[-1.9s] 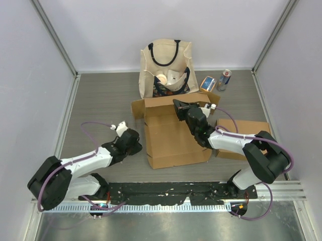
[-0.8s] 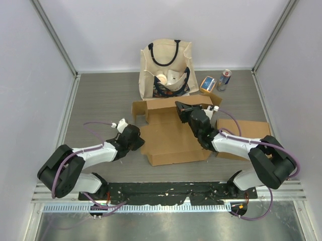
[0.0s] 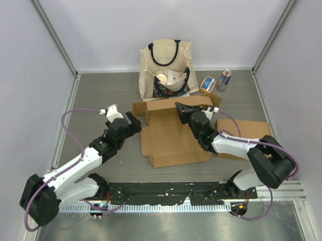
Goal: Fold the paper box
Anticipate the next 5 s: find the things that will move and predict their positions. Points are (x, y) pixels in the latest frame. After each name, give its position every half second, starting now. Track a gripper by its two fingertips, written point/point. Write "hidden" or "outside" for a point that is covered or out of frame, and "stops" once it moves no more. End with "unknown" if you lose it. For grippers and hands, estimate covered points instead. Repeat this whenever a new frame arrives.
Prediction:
brown cardboard folding box: (176, 130) (176, 130) (178, 131) (179, 132) (179, 132) (179, 133) stops
robot's left gripper: (126, 127)/(139, 122) (136, 117)/(136, 117) (141, 121)/(141, 121) (143, 122)/(143, 122) (141, 119)/(141, 119) (143, 119)/(143, 119) (154, 129)/(154, 129) (140, 131)/(150, 130) (138, 127)/(149, 126) (145, 117)/(155, 118) (150, 114)/(151, 114)

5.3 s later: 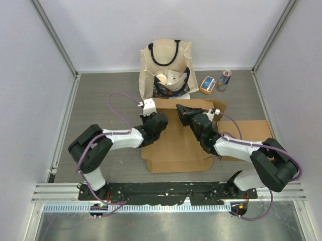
brown cardboard folding box: (179, 135) (176, 136) (173, 138) (171, 140) stops
robot's left gripper: (149, 116)/(149, 115) (143, 119)/(144, 119) (142, 121)/(142, 121) (140, 121)/(141, 121) stops
robot's right gripper: (177, 106)/(177, 107) (190, 105)/(204, 107) (188, 106)/(199, 108) (187, 105)/(195, 111) (198, 128)/(198, 128) (203, 128)/(203, 128) (198, 126)/(198, 126) (189, 131)/(189, 131) (202, 126)/(202, 126) (202, 127)/(202, 127) (194, 123)/(195, 123)

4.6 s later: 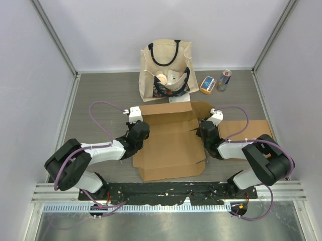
brown cardboard folding box: (171, 139) (170, 140) (169, 140) (169, 140) (169, 140) (168, 140) (166, 143) (166, 145) (167, 144) (166, 142) (165, 141)
robot's left gripper: (140, 123)/(140, 123) (140, 123)/(140, 123) (140, 123)/(140, 123) (139, 123)/(140, 123) (139, 123)/(140, 123) (139, 123)/(140, 123) (138, 126)/(138, 126) (138, 126)/(139, 126) (136, 126)/(137, 126) (136, 126)/(136, 126) (131, 127)/(141, 126)
robot's right gripper: (200, 125)/(201, 125) (191, 124)/(192, 124) (188, 128)/(189, 128) (210, 109)/(223, 109) (207, 110)/(212, 109) (200, 110)/(200, 110) (199, 118)/(201, 118) (198, 136)/(212, 140) (199, 141)/(203, 142) (197, 141)/(197, 142) (195, 141)/(195, 141)

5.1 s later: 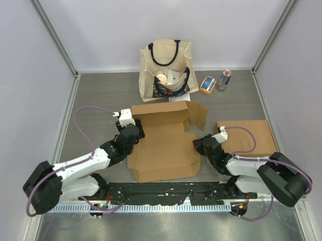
brown cardboard folding box: (165, 141) (164, 141) (164, 140) (165, 140) (165, 140) (165, 140) (164, 140) (163, 137) (159, 137) (152, 132) (152, 131)
robot's left gripper: (130, 127)/(141, 125) (151, 143)/(154, 144) (190, 144)/(190, 144) (194, 145)/(194, 145) (193, 144)/(193, 144) (193, 144)/(193, 144) (192, 144)/(192, 144) (192, 144)/(192, 144) (188, 145)/(191, 146) (174, 145)/(182, 149) (119, 121)/(132, 118)
robot's right gripper: (194, 141)/(194, 141) (193, 142)/(193, 143) (210, 127)/(217, 132) (201, 128)/(210, 130) (200, 127)/(201, 127) (197, 129)/(201, 130) (198, 115)/(207, 115) (195, 117)/(195, 117) (189, 119)/(189, 119) stops

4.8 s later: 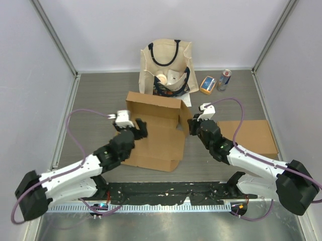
brown cardboard folding box: (152, 132) (152, 131) (151, 131) (151, 131) (157, 136) (158, 138) (158, 139) (158, 138) (157, 136) (156, 135) (157, 139)
robot's left gripper: (133, 123)/(146, 122) (116, 118)/(128, 115) (123, 107)/(130, 106) (129, 104)/(130, 104) (132, 114)/(133, 114) (132, 116)/(132, 116) (131, 116)/(132, 116) (131, 117)/(131, 117) (130, 117)/(130, 117) (128, 118)/(128, 118) (127, 120)/(128, 120)
robot's right gripper: (189, 120)/(189, 120) (188, 120)/(188, 120) (187, 120)/(188, 120) (186, 119)/(186, 119) (182, 122)/(184, 122) (189, 104)/(205, 103) (193, 125)/(206, 121) (178, 122)/(189, 114) (174, 115)/(179, 111) (175, 107)/(176, 107) (175, 110)/(181, 110)

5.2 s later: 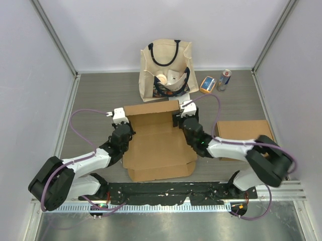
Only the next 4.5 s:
brown cardboard folding box: (157, 141) (158, 143) (158, 143) (155, 139) (155, 137) (154, 139) (148, 138) (131, 135) (140, 140) (143, 134)
robot's left gripper: (128, 121)/(128, 120) (128, 121)/(129, 121) (126, 126)/(133, 124) (137, 133)/(145, 133) (175, 166)/(179, 189) (172, 161)/(173, 166) (166, 151)/(166, 152) (140, 109)/(140, 109) (124, 109)/(124, 109) (119, 121)/(124, 103)
robot's right gripper: (174, 114)/(188, 111) (191, 133)/(206, 135) (188, 149)/(190, 150) (189, 145)/(190, 145) (189, 146)/(189, 146) (189, 145)/(189, 145) (196, 106)/(212, 109) (184, 132)/(199, 129) (168, 147)/(181, 135) (171, 122)/(174, 121)

